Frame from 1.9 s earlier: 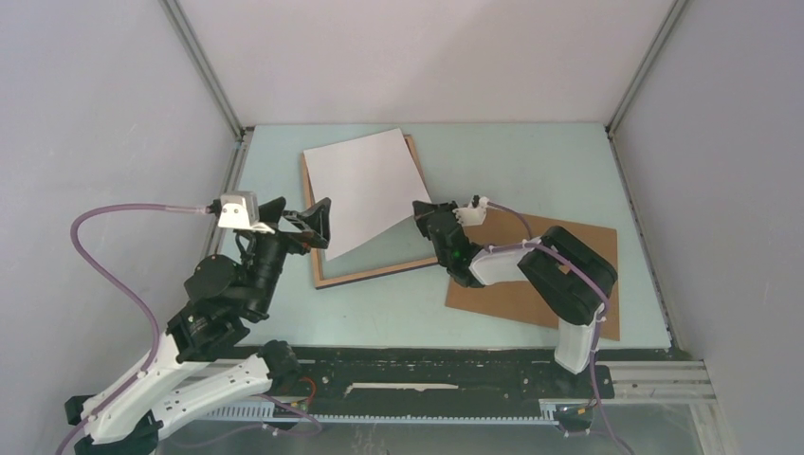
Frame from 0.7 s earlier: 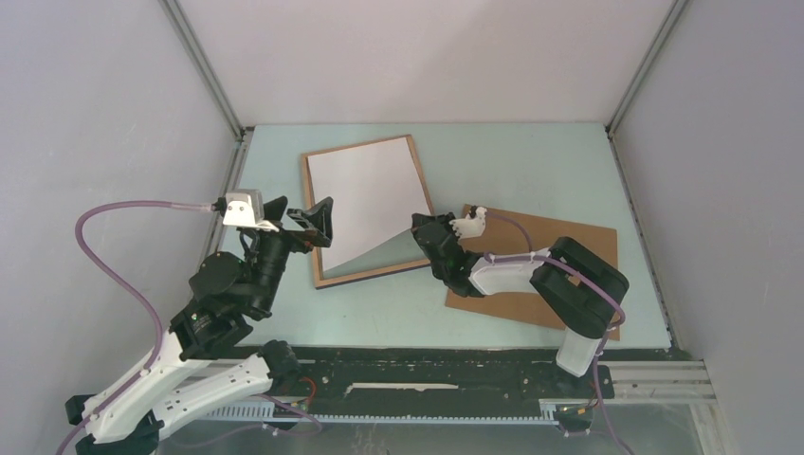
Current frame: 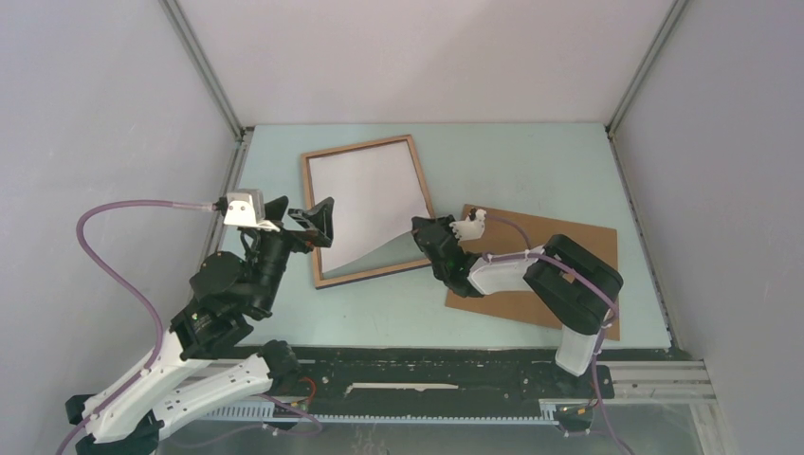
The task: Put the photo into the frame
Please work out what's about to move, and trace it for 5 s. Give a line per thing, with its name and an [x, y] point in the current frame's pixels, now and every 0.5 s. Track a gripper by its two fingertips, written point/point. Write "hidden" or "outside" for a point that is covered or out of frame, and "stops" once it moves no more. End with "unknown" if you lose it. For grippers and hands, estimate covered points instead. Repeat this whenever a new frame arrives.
brown backing board: [535, 268] [535, 268] [535, 268] [535, 268] [535, 268] [535, 268] [538, 265] [535, 250] [523, 228] [514, 215] [512, 209]
robot's left gripper: [289, 195]/[331, 196] [291, 195]/[333, 196] [295, 195]/[338, 196] [338, 202]/[379, 211] [412, 261]/[444, 265] [436, 298]/[466, 288] [449, 296]/[477, 284] [458, 274]/[487, 265] [442, 238]/[468, 225] [445, 216]/[461, 197] [471, 207]/[478, 199]
robot's right gripper: [417, 218]/[417, 218] [411, 216]/[426, 237] [427, 234]/[455, 248] [463, 249]/[494, 257] [558, 249]/[578, 277] [615, 268]/[624, 302] [615, 279]/[624, 311] [614, 271]/[623, 301] [575, 258]/[591, 285] [561, 247]/[577, 272] [560, 242]/[575, 266]

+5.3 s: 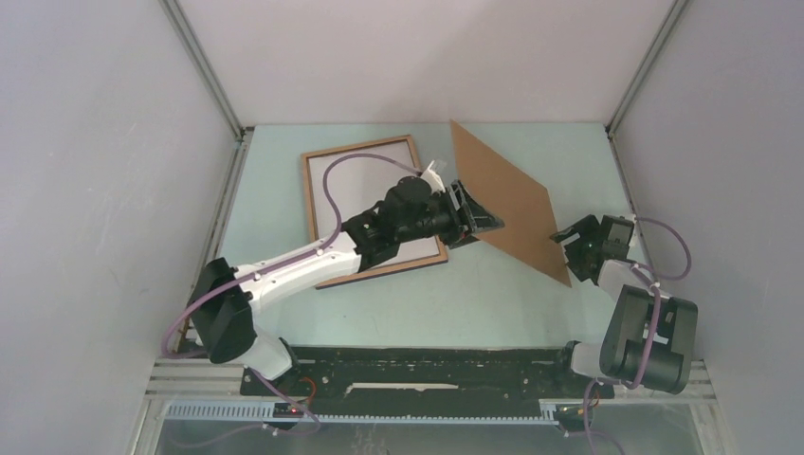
brown backing board: [509, 206] [499, 207] [458, 196] [439, 199] [432, 189] [426, 165] [398, 155] [378, 171] [372, 179] [370, 186] [368, 191]
robot's left gripper: [487, 232]/[501, 221] [464, 232]/[466, 231] [426, 213]/[426, 213] [403, 217]/[403, 217] [398, 210]/[399, 210] [313, 157]/[345, 146] [220, 181]/[263, 171] [257, 185]/[301, 178] [269, 185]/[311, 178] stops
robot's right gripper: [550, 238]/[565, 263] [544, 241]/[560, 265] [495, 245]/[523, 250] [436, 262]/[465, 244] [454, 237]/[454, 237] [462, 191]/[462, 191] [436, 141]/[436, 141] [412, 159]/[412, 159] [408, 164]/[408, 164] [403, 172]/[403, 172] [398, 178]/[398, 178]

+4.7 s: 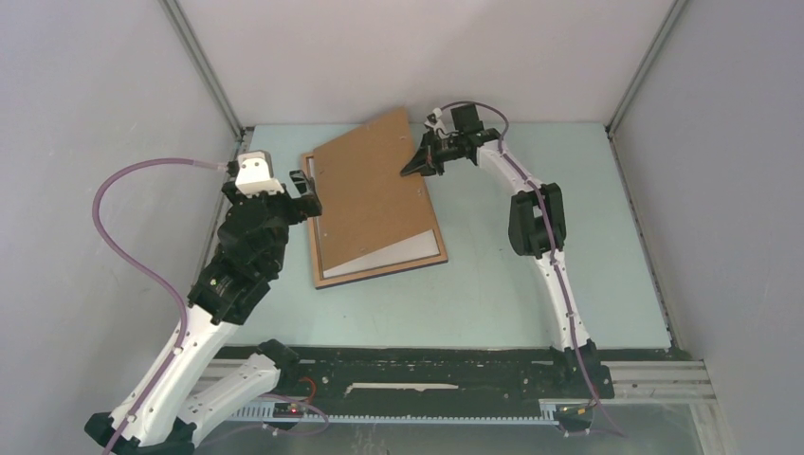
brown backing board: [369, 189] [368, 194] [366, 199] [366, 203] [366, 204] [366, 208] stops
robot's left gripper: [268, 184]/[310, 177] [268, 184]/[309, 177] [269, 184]/[310, 177] [270, 184]/[311, 177] [275, 183]/[316, 178] [280, 184]/[320, 179] [284, 185]/[325, 180] [281, 200]/[317, 186] [290, 248]/[311, 223] [306, 245]/[319, 218] [307, 244]/[319, 217]
robot's right gripper: [401, 175]/[401, 175] [396, 180]/[396, 180] [399, 184]/[399, 184] [400, 192]/[400, 192] [396, 184]/[405, 192] [403, 187]/[420, 194] [401, 197]/[421, 201] [415, 190]/[434, 193] [415, 209]/[435, 210] [414, 221]/[430, 220] [419, 223]/[433, 222]

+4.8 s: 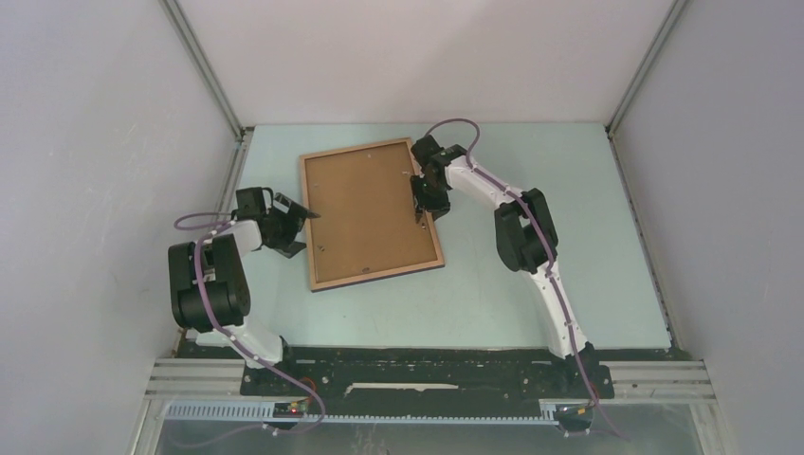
robot's left gripper: [307, 244]/[319, 217] [307, 244]/[319, 216] [307, 244]/[319, 217] [307, 244]/[319, 216] [307, 244]/[319, 216] [319, 254]/[327, 226] stops
robot's right gripper: [418, 221]/[432, 220] [426, 222]/[432, 222] [428, 222]/[432, 222] [424, 226]/[435, 226] [431, 226]/[433, 226] [426, 221]/[447, 223] [439, 221]/[452, 223] [438, 221]/[452, 223] [440, 222]/[453, 223] [446, 222]/[448, 222] [436, 217]/[458, 220]

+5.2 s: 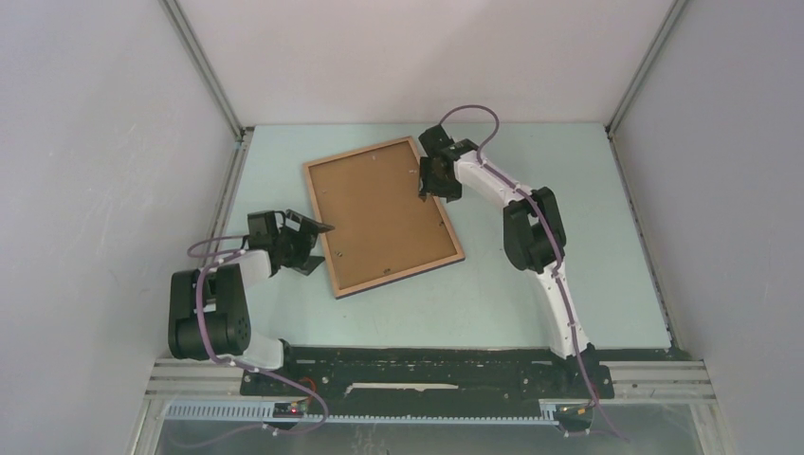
wooden picture frame: [378, 214] [391, 221] [399, 227] stops
brown backing board: [378, 214] [391, 221] [399, 227] stops
robot's right gripper: [427, 199]/[447, 200] [446, 218]/[450, 219] [449, 231]/[472, 234] [453, 199]/[473, 200] [454, 202]/[469, 203] [456, 201]/[467, 202] [459, 199]/[466, 202] [460, 198]/[465, 202] [460, 195]/[466, 198] [454, 195]/[464, 198] [461, 196]/[461, 196]

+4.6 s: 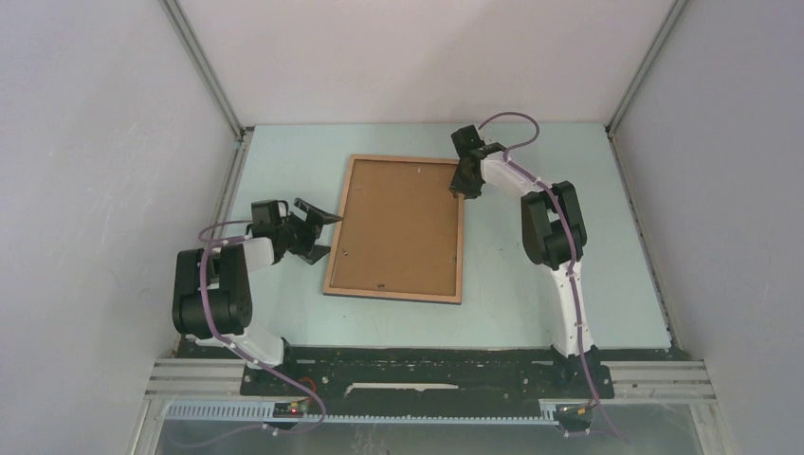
wooden picture frame: [400, 226] [400, 227] [395, 227] [392, 226] [391, 226] [400, 224] [406, 232] [406, 231] [414, 234] stops
brown backing board: [400, 226] [400, 227] [395, 227] [392, 226] [391, 226] [400, 224] [406, 232] [406, 231] [414, 234] stops
robot's left gripper: [332, 246]/[341, 219] [332, 246]/[341, 219] [310, 233]/[331, 209] [325, 308]/[337, 281] [329, 288]/[335, 272] [326, 263]/[332, 259] [318, 255]/[326, 253] [318, 250]/[325, 248] [324, 245]/[330, 243] stops
robot's right gripper: [456, 195]/[464, 197] [461, 196]/[461, 196] [468, 211]/[468, 211] [462, 208]/[462, 208] [466, 210]/[466, 210] [474, 195]/[489, 203] [462, 177]/[485, 182] [466, 198]/[486, 203] [468, 201]/[493, 207] [472, 206]/[496, 210] [474, 208]/[496, 211]

